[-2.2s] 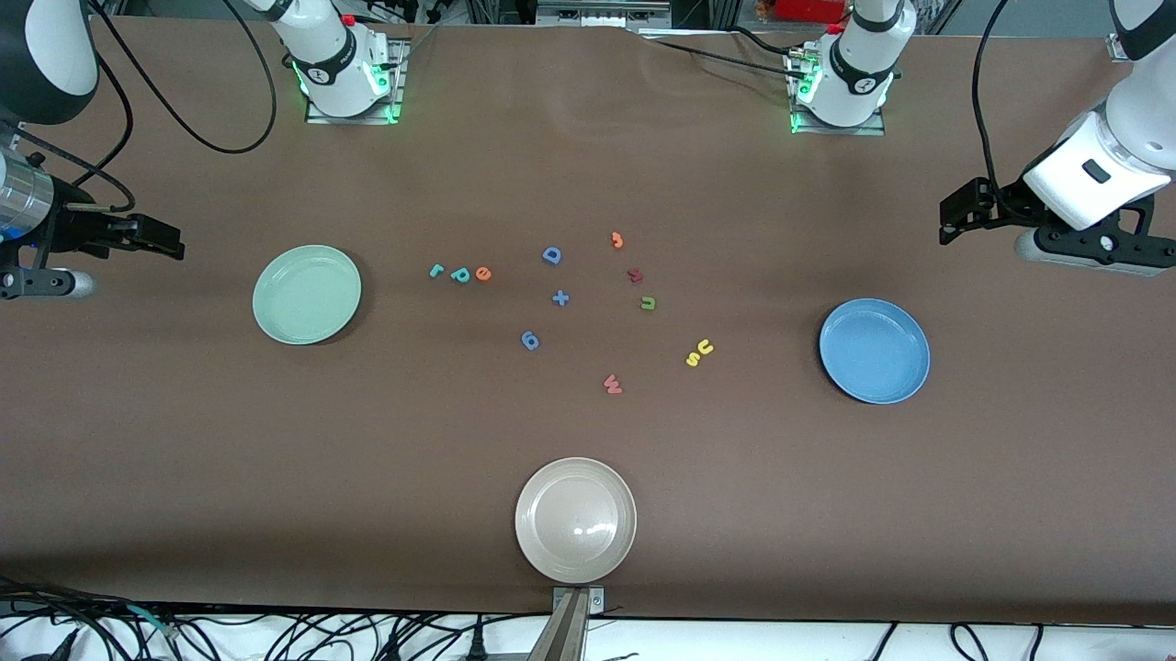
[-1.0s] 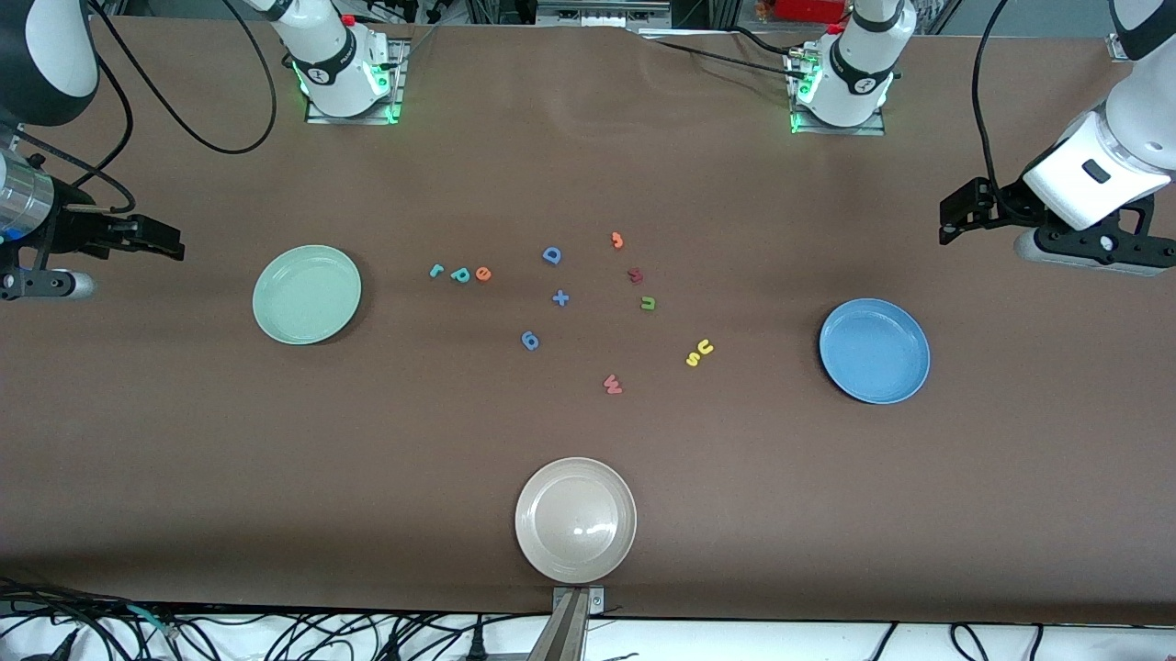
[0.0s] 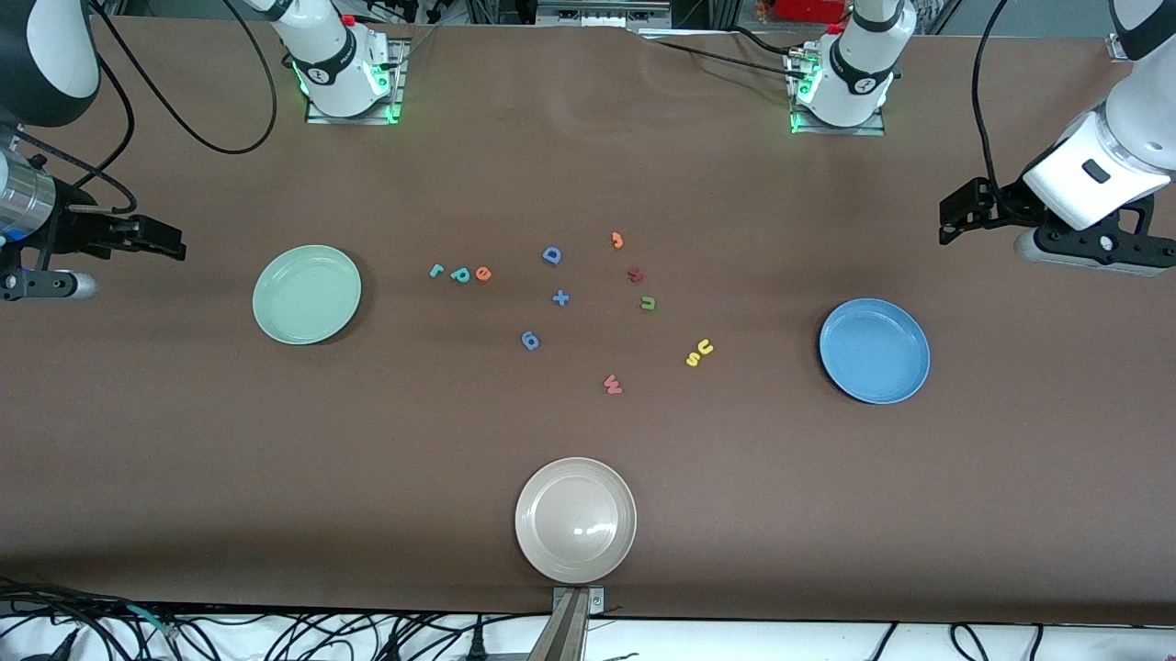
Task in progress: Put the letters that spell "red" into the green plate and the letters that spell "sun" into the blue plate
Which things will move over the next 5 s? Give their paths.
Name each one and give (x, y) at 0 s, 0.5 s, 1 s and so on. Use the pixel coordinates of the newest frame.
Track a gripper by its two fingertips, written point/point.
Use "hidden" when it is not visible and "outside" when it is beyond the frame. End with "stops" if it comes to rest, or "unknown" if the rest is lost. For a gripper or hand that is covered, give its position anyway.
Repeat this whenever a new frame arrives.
robot's left gripper: (943, 236)/(1018, 245) (941, 235)/(1016, 245) (833, 266)/(899, 286) (732, 322)/(783, 347) (708, 333)/(748, 364) (691, 321)/(726, 351) (689, 327)/(721, 355) (690, 327)/(720, 354) (698, 332)/(709, 342) (725, 316)/(736, 326) (804, 330)/(816, 342)
robot's right gripper: (114, 254)/(182, 254) (129, 255)/(196, 254) (168, 256)/(234, 252) (289, 254)/(351, 259) (343, 265)/(397, 272) (387, 260)/(433, 268) (407, 258)/(449, 270) (416, 258)/(451, 269) (425, 261)/(450, 267) stops

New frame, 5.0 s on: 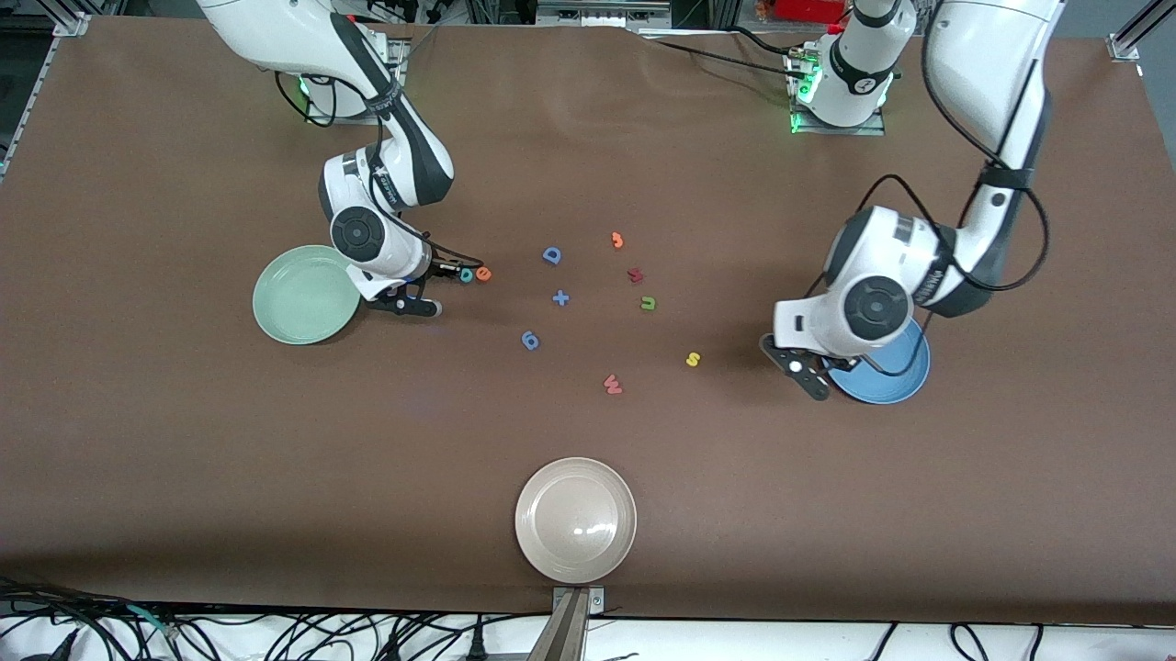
robot's left gripper: (807, 331)/(819, 342) (835, 336)/(846, 348) (870, 337)/(882, 348) (851, 330)/(880, 361) (775, 325)/(811, 362) (689, 327)/(736, 348) (671, 350)/(716, 367) (675, 347)/(706, 359) (686, 349)/(697, 354) (711, 346)/(723, 349) (817, 351)/(829, 357)
robot's right gripper: (426, 270)/(451, 273) (424, 270)/(448, 273) (434, 272)/(440, 272) (425, 270)/(431, 270) (352, 269)/(358, 269) (300, 277)/(305, 277) (301, 278)/(306, 278) (291, 278)/(316, 278) (280, 277)/(325, 278) (335, 261)/(385, 271) (398, 250)/(443, 269)

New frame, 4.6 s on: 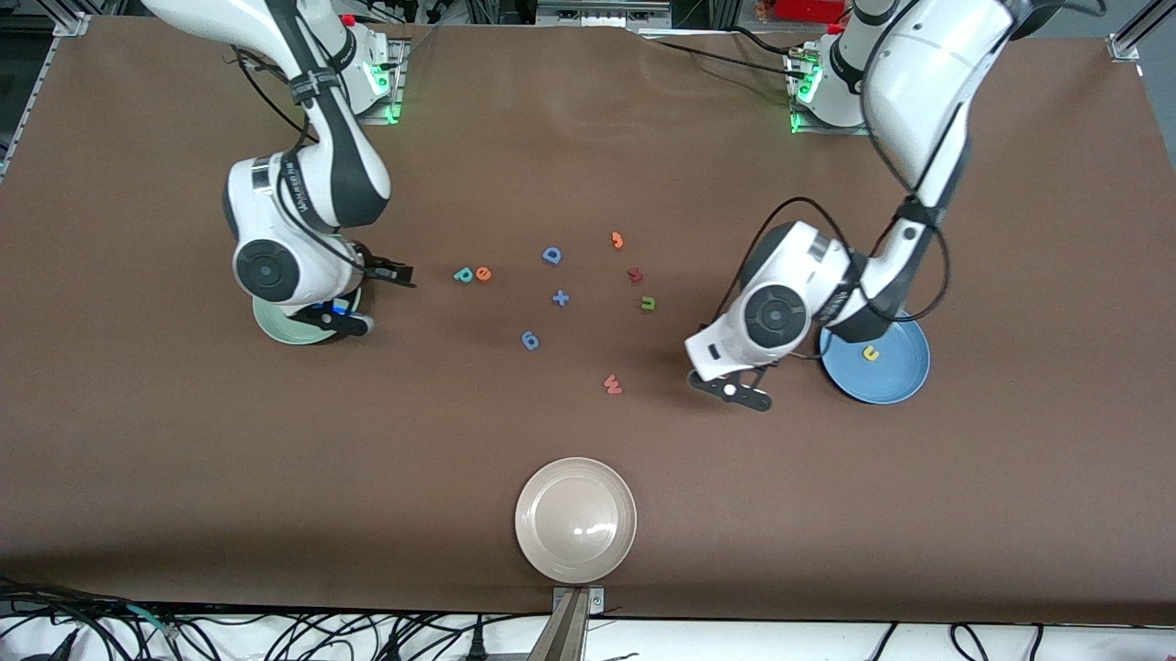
robot's left gripper: (726, 345)/(737, 349) (835, 351)/(847, 356) (847, 342)/(858, 348) (836, 336)/(874, 355) (787, 329)/(831, 354) (697, 303)/(746, 313) (650, 284)/(698, 292) (623, 290)/(669, 298) (629, 298)/(672, 304) (632, 297)/(662, 302) (640, 300)/(655, 302)
robot's right gripper: (350, 257)/(399, 269) (410, 250)/(453, 271) (432, 252)/(471, 274) (434, 257)/(470, 279) (449, 259)/(481, 279) (453, 264)/(480, 281) stops

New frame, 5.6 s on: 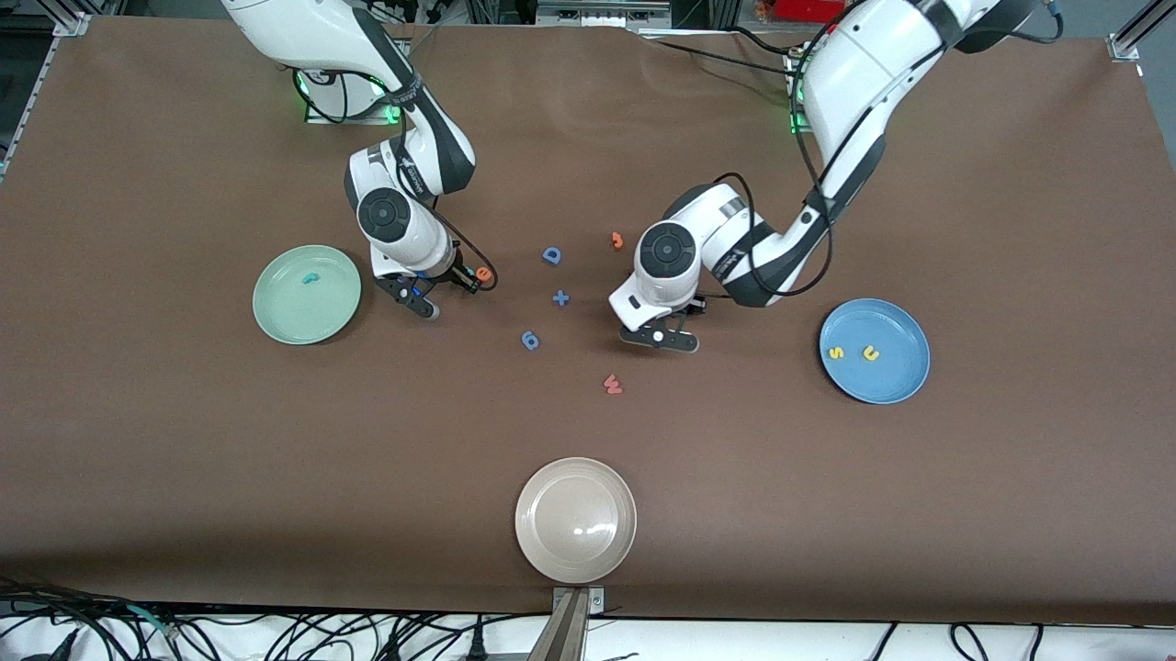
robot's left gripper: (662, 306)/(676, 308) (760, 330)/(774, 336) (855, 340)/(868, 348) (898, 333)/(910, 341) (875, 326)/(912, 353) (854, 327)/(895, 362) (852, 319)/(894, 353) (854, 325)/(897, 359) (854, 330)/(899, 364) (895, 325)/(951, 358) (952, 312)/(1027, 340)
robot's right gripper: (458, 277)/(468, 284) (450, 272)/(460, 279) (368, 282)/(381, 287) (289, 289)/(302, 291) (259, 298)/(272, 299) (269, 297)/(282, 298) (261, 296)/(296, 299) (285, 282)/(333, 290) (370, 257)/(416, 275) (437, 259)/(478, 282) (453, 262)/(491, 284)

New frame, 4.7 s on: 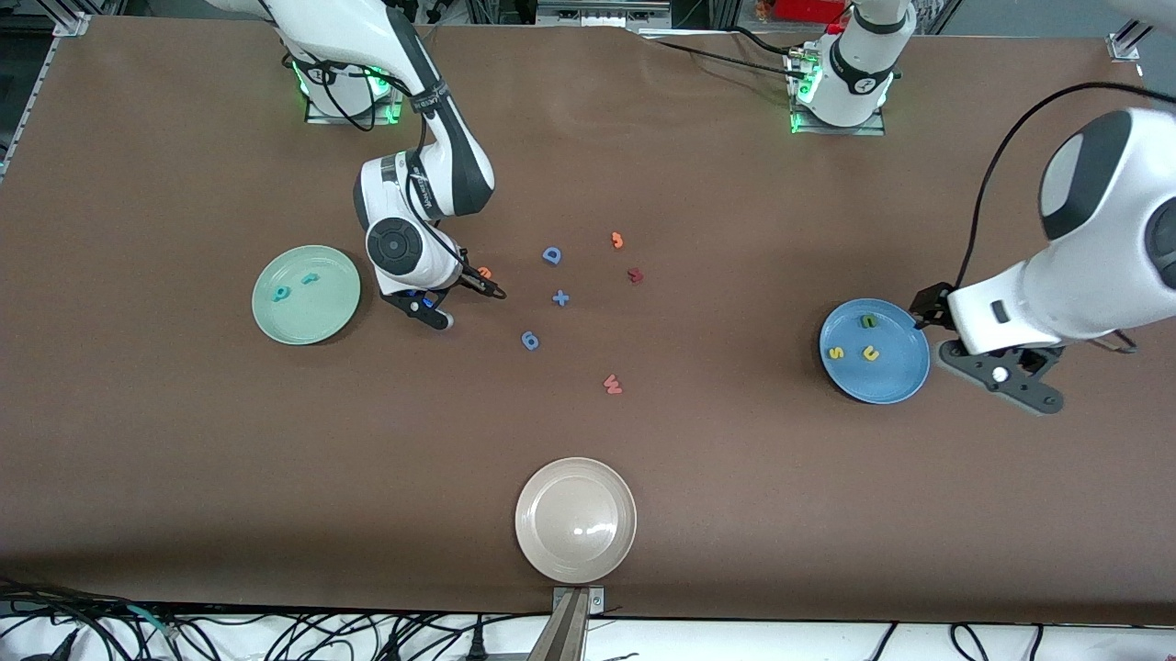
orange letter e: (483, 274) hidden hidden hidden hidden (377, 296) hidden hidden hidden (288, 285) (288, 285)
robot's left gripper: (925, 320)/(990, 352) (951, 283)/(1030, 305) (935, 254)/(1012, 264) (938, 256)/(1014, 265) (938, 256)/(1014, 265) (938, 256)/(1014, 265) (938, 256)/(1014, 265) (939, 256)/(1014, 265) (938, 276)/(1013, 285) stops
robot's right gripper: (444, 262)/(484, 284) (460, 261)/(496, 283) (470, 267)/(493, 281) (477, 271)/(488, 278) (442, 267)/(454, 274) (368, 277)/(381, 282) (331, 290)/(337, 291) (319, 295)/(326, 296) (301, 288)/(339, 295) (246, 266)/(301, 270) (193, 243)/(255, 245)

